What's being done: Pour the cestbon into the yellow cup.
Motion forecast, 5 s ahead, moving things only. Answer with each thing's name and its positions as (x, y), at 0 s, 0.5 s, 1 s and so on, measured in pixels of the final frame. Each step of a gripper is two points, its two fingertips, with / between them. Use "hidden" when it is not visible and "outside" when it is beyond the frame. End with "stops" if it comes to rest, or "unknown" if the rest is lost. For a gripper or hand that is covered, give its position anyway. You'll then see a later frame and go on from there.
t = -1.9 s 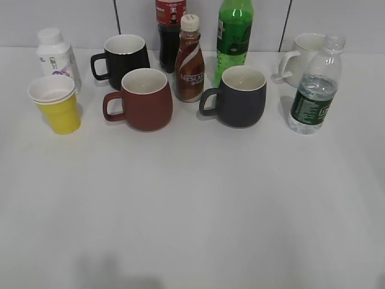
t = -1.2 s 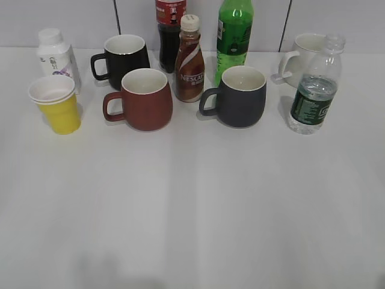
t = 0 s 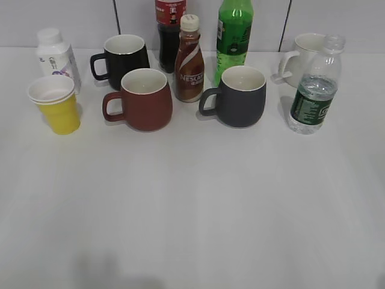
yellow paper cup: (57, 104) (57, 104) (57, 104) (57, 104) (57, 104) (57, 103) (56, 102) (60, 104) (71, 116) (83, 127) (108, 135)
robot's left gripper: outside outside outside outside/(1, 87) (14, 109)/(51, 113) (40, 116)/(73, 120) (55, 104)/(85, 108) (61, 106)/(82, 108) (59, 122)/(81, 127) (95, 129)/(112, 142) (121, 138)/(137, 155)
robot's right gripper: outside outside outside outside (353, 68)/outside (348, 64)/outside (348, 64)/outside (345, 61)/outside (326, 74)/(364, 67) (315, 97)/(350, 92) (302, 108)/(336, 101)

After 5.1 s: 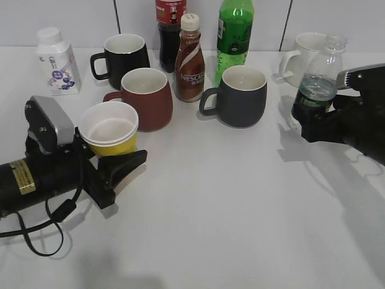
yellow paper cup: (112, 136) (115, 135) (117, 135) (147, 127) (171, 120) (172, 117) (189, 112) (215, 117) (213, 118) (221, 115) (225, 117)
clear water bottle with green label: (317, 86) (317, 85) (316, 81) (314, 75) (304, 27) (286, 17) (271, 16) (267, 33) (268, 43) (271, 50) (273, 58)
robot's left gripper: (124, 138)/(140, 155) (132, 137)/(147, 154) (133, 138)/(148, 154) (161, 128)/(176, 147) (186, 125)/(201, 144) (186, 124)/(201, 143) (201, 118)/(216, 138) (222, 124)/(238, 143) (217, 129)/(234, 146) (223, 126)/(240, 144) (227, 126)/(243, 145)
robot's right gripper: (300, 109)/(334, 102) (296, 102)/(331, 98) (291, 95)/(320, 91) (289, 95)/(312, 89) (274, 46)/(298, 29) (264, 3)/outside (247, 39)/(263, 15) (249, 62)/(257, 33) (254, 67)/(260, 37) (260, 70)/(263, 40) (263, 73)/(263, 43)

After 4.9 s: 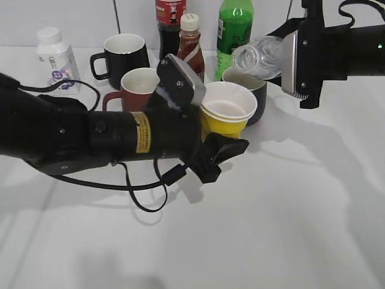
yellow paper cup: (224, 116) (230, 121) (233, 121) (236, 121) (237, 126) (238, 129) (238, 130) (238, 131) stops
clear water bottle with green label: (273, 57) (273, 60) (274, 62) (274, 64) stops
robot's left gripper: (226, 127)/(242, 146) (233, 133)/(249, 152) (235, 133)/(250, 153) (236, 130)/(252, 150) (239, 138)/(255, 158) (238, 139)/(254, 159) (238, 139)/(254, 160) (238, 140)/(253, 160) stops
robot's right gripper: (262, 73)/(263, 43) (267, 74)/(266, 45) (269, 74)/(265, 45) (269, 74)/(264, 46) (270, 73)/(264, 46) (273, 73)/(266, 46) (273, 73)/(266, 46) (274, 72)/(266, 45) (274, 70)/(267, 44) (274, 68)/(267, 42) (275, 66)/(267, 40)

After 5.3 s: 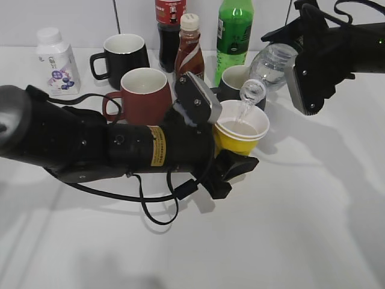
yellow paper cup: (237, 133) (237, 133) (238, 132) (210, 116) (160, 90) (106, 68) (74, 72) (53, 79) (57, 91) (62, 97) (61, 98)
clear water bottle with green label: (276, 64) (275, 62) (275, 56) (278, 40) (284, 20) (292, 3) (310, 21) (330, 44) (322, 59) (314, 73) (313, 75)
robot's left gripper: (237, 143)/(252, 163) (237, 143)/(252, 163) (239, 141)/(255, 161) (236, 132)/(252, 151) (192, 95)/(208, 110) (118, 78)/(135, 88) (70, 77)/(89, 83) (62, 89)/(82, 94) (66, 101)/(85, 106) (70, 103)/(88, 109) (64, 102)/(89, 109)
robot's right gripper: (275, 66)/(267, 39) (275, 65)/(267, 39) (271, 63)/(267, 35) (266, 64)/(270, 34) (252, 28)/(271, 9) (272, 7)/outside (283, 19)/(307, 14) (304, 63)/(328, 60) (296, 76)/(318, 73) (288, 88)/(310, 85) (286, 91)/(307, 87)

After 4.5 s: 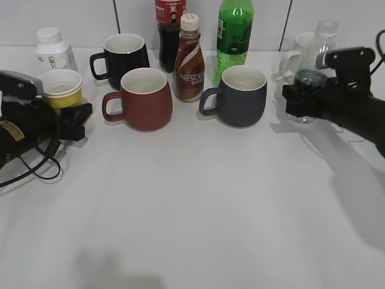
robot's left gripper: (70, 103)/(88, 109) (64, 103)/(89, 109) (54, 105)/(82, 112) (49, 119)/(78, 125) (34, 127)/(64, 131) (8, 116)/(40, 114) outside/(1, 118) outside outside outside outside
robot's right gripper: (288, 90)/(309, 86) (286, 91)/(307, 87) (285, 92)/(306, 88) (282, 100)/(310, 94) (292, 118)/(323, 114) (303, 140)/(334, 137) (330, 148)/(367, 141) (381, 188)/outside outside outside outside

